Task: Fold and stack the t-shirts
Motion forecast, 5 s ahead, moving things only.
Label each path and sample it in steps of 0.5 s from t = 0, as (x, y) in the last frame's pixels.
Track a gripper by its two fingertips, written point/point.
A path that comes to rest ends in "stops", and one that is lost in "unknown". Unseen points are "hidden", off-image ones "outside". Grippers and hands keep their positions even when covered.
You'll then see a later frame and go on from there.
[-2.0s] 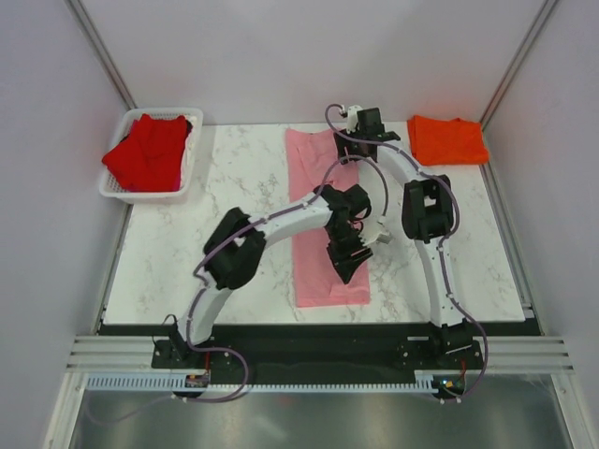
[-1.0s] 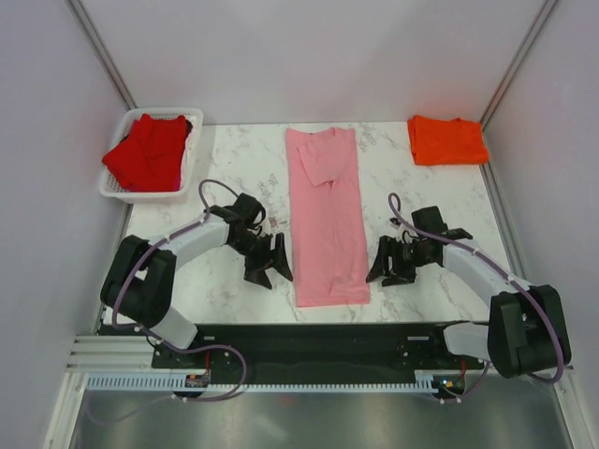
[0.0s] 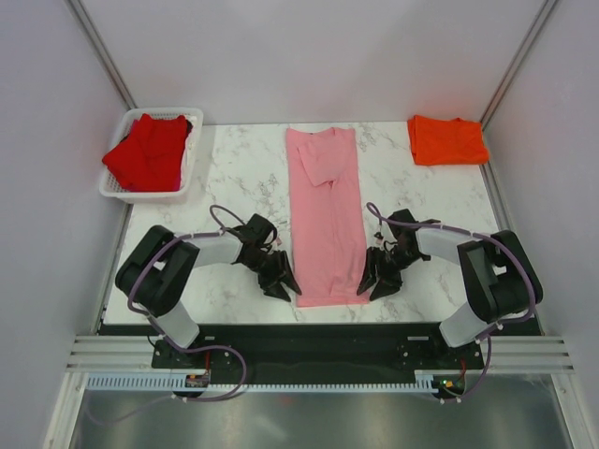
pink t-shirt: (328, 217) (328, 217) (327, 210) (325, 193) (325, 186) stops
robot's left gripper: (290, 299)/(300, 293) (297, 301)/(298, 300) (293, 292)/(293, 292) (292, 227)/(292, 227) (292, 200)/(292, 200) (292, 189)/(292, 189) (279, 192)/(297, 191) (279, 229)/(292, 225) (284, 244)/(299, 236) (291, 238)/(299, 233) (295, 237)/(295, 237)
robot's right gripper: (357, 293)/(369, 298) (361, 295)/(362, 296) (362, 290)/(362, 290) (355, 237)/(355, 237) (350, 202)/(350, 202) (348, 190)/(348, 190) (347, 191)/(355, 193) (365, 230)/(373, 235) (359, 231)/(367, 237) (356, 227)/(362, 231) (359, 235)/(359, 235)

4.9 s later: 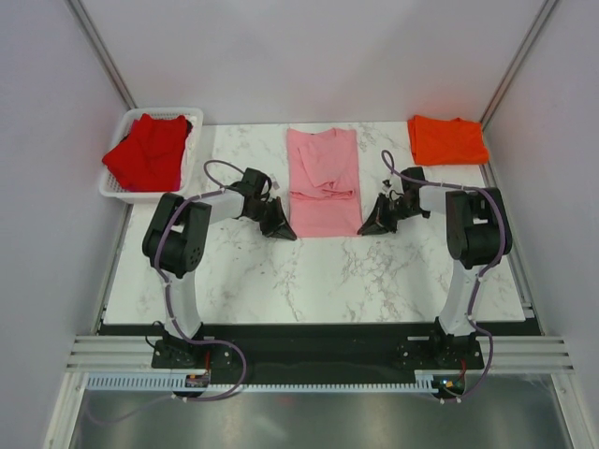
pink t-shirt: (325, 183) (330, 191) (335, 196) (335, 188) (335, 178) (335, 177) (335, 177) (337, 177) (338, 178) (376, 160) (403, 142)
robot's left gripper: (295, 237)/(295, 237) (294, 223)/(294, 223) (297, 226)/(297, 226) (302, 181)/(302, 181) (296, 144)/(308, 144) (305, 169)/(314, 169) (307, 189)/(314, 189) (312, 194)/(319, 194) (312, 193)/(320, 194) (307, 188)/(319, 190) (308, 184)/(319, 187)
robot's right gripper: (359, 233)/(359, 233) (365, 233)/(365, 233) (370, 238)/(370, 238) (371, 187)/(371, 187) (364, 147)/(373, 153) (367, 171)/(377, 177) (364, 175)/(374, 182) (352, 175)/(360, 182) (353, 182)/(353, 182) (389, 153)/(389, 153) (412, 131)/(412, 131)

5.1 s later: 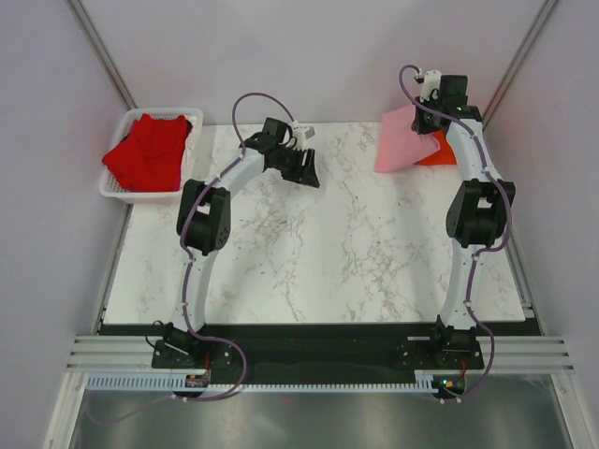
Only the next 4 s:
pink t-shirt: (406, 140) (426, 138) (434, 137) (435, 136) (438, 134) (441, 133) (442, 137) (446, 139) (449, 139)
robot's left gripper: (308, 184)/(319, 186) (315, 187)/(326, 190) (316, 188)/(327, 192) (313, 194)/(324, 199) (317, 196)/(328, 202) (319, 196)/(330, 201) (322, 198)/(333, 204) (298, 160)/(321, 174) unknown
robot's right gripper: (415, 127)/(415, 127) (438, 124)/(438, 124) (450, 121)/(450, 121) (455, 129)/(455, 129) (453, 128)/(453, 128) (456, 114)/(456, 114) (456, 129)/(484, 125) (397, 132)/(425, 124) unknown

